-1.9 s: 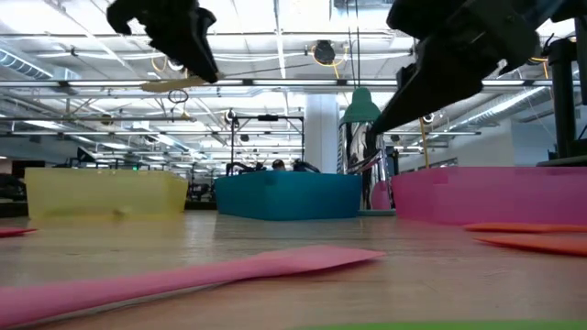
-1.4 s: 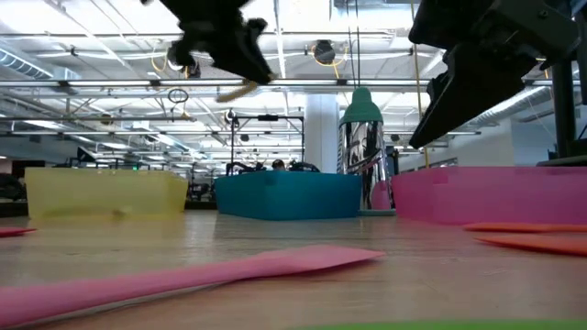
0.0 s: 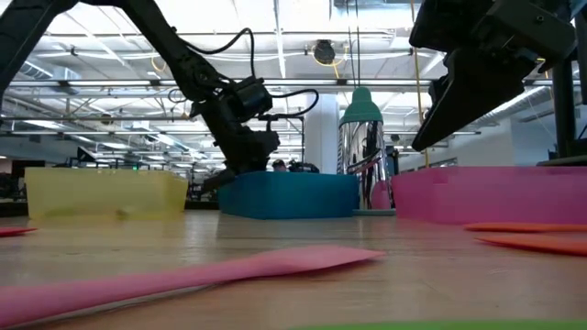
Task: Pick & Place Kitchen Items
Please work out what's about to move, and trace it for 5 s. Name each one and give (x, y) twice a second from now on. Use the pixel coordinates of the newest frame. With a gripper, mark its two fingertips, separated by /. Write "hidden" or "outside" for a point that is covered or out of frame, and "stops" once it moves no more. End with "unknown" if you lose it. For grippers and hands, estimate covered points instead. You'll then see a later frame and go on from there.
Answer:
wooden-handled knife: hidden hidden hidden hidden hidden hidden hidden hidden (474, 100) (378, 93) (338, 62)
robot's left gripper: (268, 195)/(265, 198) (269, 194)/(263, 200) (283, 153)/(280, 158) (290, 90)/(289, 94) (293, 84)/(293, 87) (293, 84)/(293, 87) (300, 74)/(299, 77) (308, 50)/(309, 54) (286, 31)/(287, 35) (246, 16)/(246, 18) (201, 15)/(194, 12)
robot's right gripper: (414, 146)/(409, 150) (413, 145)/(409, 150) (493, 118)/(459, 129) outside outside outside outside outside (419, 87)/(414, 91) (346, 66)/(347, 70) (322, 30)/(325, 35)

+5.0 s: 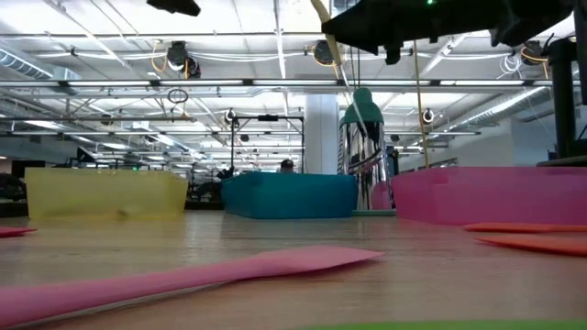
wooden-handled knife: (338, 62) (300, 70) (289, 131) (289, 144) (290, 157) (290, 168) hidden hidden hidden hidden hidden
teal plastic bin: (289, 195) (289, 195) (289, 195) (293, 195) (296, 195) (299, 195) stops
robot's left gripper: (201, 15)/(194, 12) (188, 27)/(181, 23) (188, 33)/(182, 29) (187, 36)/(180, 32) (186, 39)/(179, 35) (186, 40)/(179, 35) (186, 40)/(179, 36) (183, 46)/(176, 42) (183, 46)/(176, 41) (180, 51)/(174, 45) (180, 51)/(174, 45)
robot's right gripper: (322, 30)/(325, 35) (287, 41)/(291, 43) (277, 111)/(282, 111) (280, 135)/(285, 134) (288, 157)/(292, 157) (281, 160)/(285, 158) (285, 167)/(289, 166) (283, 199)/(287, 197) (276, 194)/(284, 190) (263, 121)/(270, 121) (320, 41)/(322, 50)

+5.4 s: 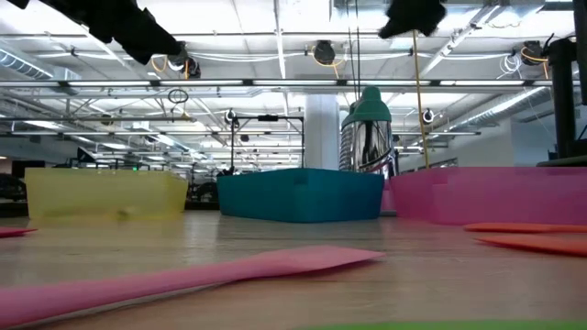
slim orange silicone utensil: (530, 227) (530, 227) (530, 227) (530, 227) (530, 227) (526, 225) (522, 223) (506, 194) (492, 171) (482, 159) (484, 163)
robot's left gripper: (181, 50)/(175, 44) (185, 53)/(181, 48) (191, 47)/(188, 42) (193, 43)/(190, 38) (207, 57)/(205, 50) (270, 74)/(268, 67) (303, 85)/(301, 79) (306, 89)/(305, 83) (306, 89)/(305, 84) (306, 89)/(305, 84) (305, 93)/(303, 89)
robot's right gripper: (382, 19)/(376, 36) (507, 71)/(487, 91) outside outside outside outside outside outside (585, 175)/(579, 176) (538, 155)/(534, 153) (538, 158)/(537, 156)

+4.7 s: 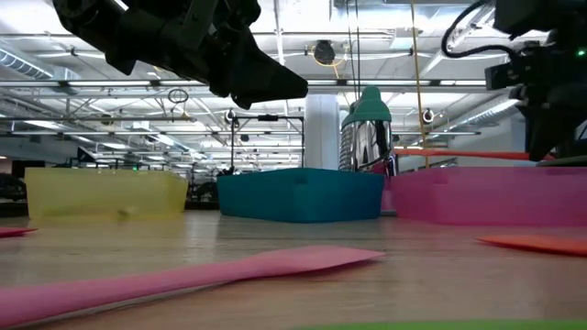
slim orange silicone utensil: (477, 154) (491, 171) hidden hidden hidden hidden hidden hidden hidden hidden hidden
robot's left gripper: (306, 90)/(305, 85) (301, 102)/(299, 98) (301, 103)/(299, 99) (300, 104)/(298, 101) (299, 106)/(297, 100) (292, 115)/(291, 109) (293, 114)/(291, 108) (296, 119)/(295, 115) (296, 122)/(296, 118) (296, 123)/(295, 120) (294, 126)/(293, 123)
robot's right gripper: (531, 156)/(529, 155) (550, 165)/(548, 164) (555, 190)/(553, 188) (529, 206)/(525, 201) (533, 201)/(526, 194) (494, 150)/(491, 151) (493, 100)/(491, 117) (516, 126)/(520, 146) (527, 216)/(538, 224) (514, 252)/(524, 255) (490, 250)/(501, 252)

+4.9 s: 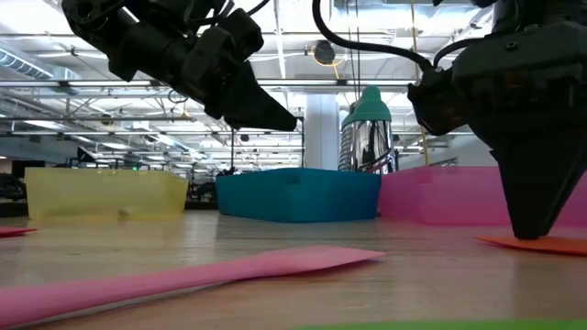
orange silicone spatula: (543, 244) (541, 244) (539, 241) (537, 237) (518, 187) (501, 148) (496, 111) (478, 141) hidden hidden hidden
robot's left gripper: (295, 124)/(294, 121) (292, 130)/(291, 127) (290, 132)/(289, 130) (290, 132)/(290, 130) (290, 132)/(289, 130) (290, 134)/(289, 131) (289, 135)/(288, 133) (290, 136)/(289, 134) (282, 146)/(282, 143) (239, 167)/(238, 165) (172, 174)/(170, 170)
robot's right gripper: (495, 251)/(505, 253) (482, 249)/(490, 253) (526, 289)/(524, 282) (506, 283)/(506, 282) (457, 174)/(457, 175) (433, 122)/(433, 122) (438, 77)/(438, 77) (414, 96)/(414, 96) (439, 164)/(439, 163) (418, 154)/(417, 151) (353, 77)/(353, 79)

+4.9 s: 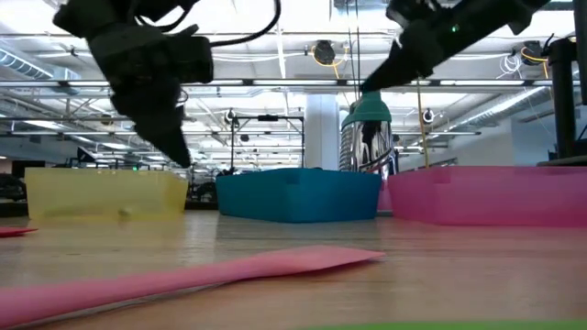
red silicone spatula: (13, 231) (13, 231) (13, 231) (13, 232) (60, 199) (119, 158) (178, 117) (211, 99) (244, 81) (270, 79) (331, 71)
robot's left gripper: (193, 164)/(191, 160) (85, 199)/(79, 194) (8, 213)/(11, 210) outside outside (21, 216)/(22, 216) (235, 59)/(236, 57) (278, 9)/(279, 6) (279, 7)/(280, 5) (277, 19)/(278, 16) (273, 31)/(276, 22)
robot's right gripper: (359, 90)/(361, 91) (350, 77)/(347, 79) (351, 94)/(348, 98) (352, 64)/(347, 73) (353, 60)/(347, 68) (353, 58)/(347, 68) (323, 44)/(317, 61) (267, 29)/(267, 49) (258, 27)/(259, 35) (257, 40)/(257, 42) (302, 51)/(302, 52)

